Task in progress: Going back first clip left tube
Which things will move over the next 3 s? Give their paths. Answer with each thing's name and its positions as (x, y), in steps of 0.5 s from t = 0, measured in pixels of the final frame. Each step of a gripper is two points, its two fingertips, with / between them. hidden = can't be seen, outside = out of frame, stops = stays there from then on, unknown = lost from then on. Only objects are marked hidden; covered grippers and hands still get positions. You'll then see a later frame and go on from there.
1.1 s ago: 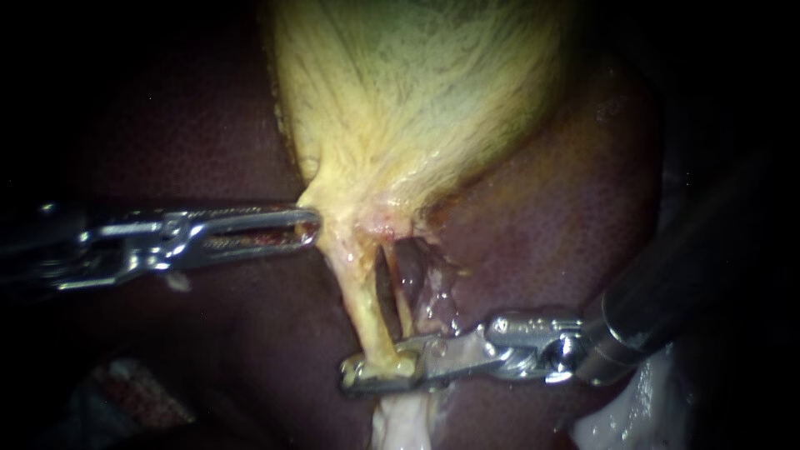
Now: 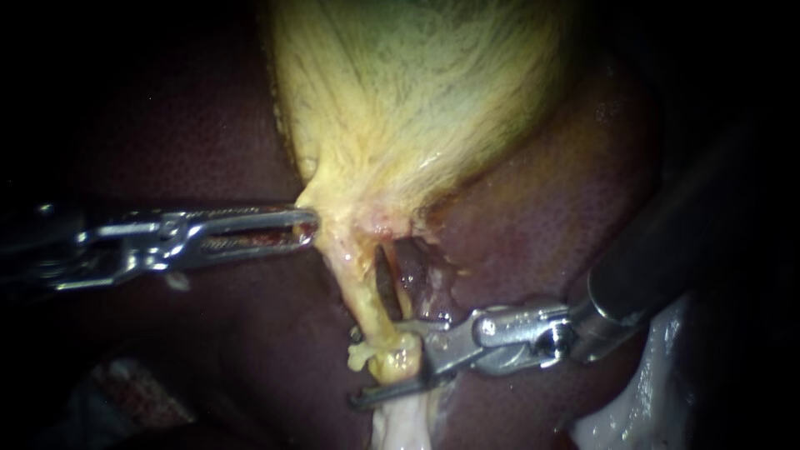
thick pale tube (cystic duct): (369, 310) (369, 310) (369, 311) (369, 311) (375, 311) (383, 312) (389, 312)
left gripper: (316, 220)/(316, 234) (315, 220)/(315, 234) (312, 221)/(312, 235) (315, 223)/(315, 237) (332, 220)/(332, 234) (356, 219)/(355, 232) (375, 220)/(374, 234)
right gripper: (354, 333)/(354, 401) (371, 321)/(374, 391) (411, 301)/(415, 376) (466, 265)/(468, 343) (486, 257)/(488, 339) stops

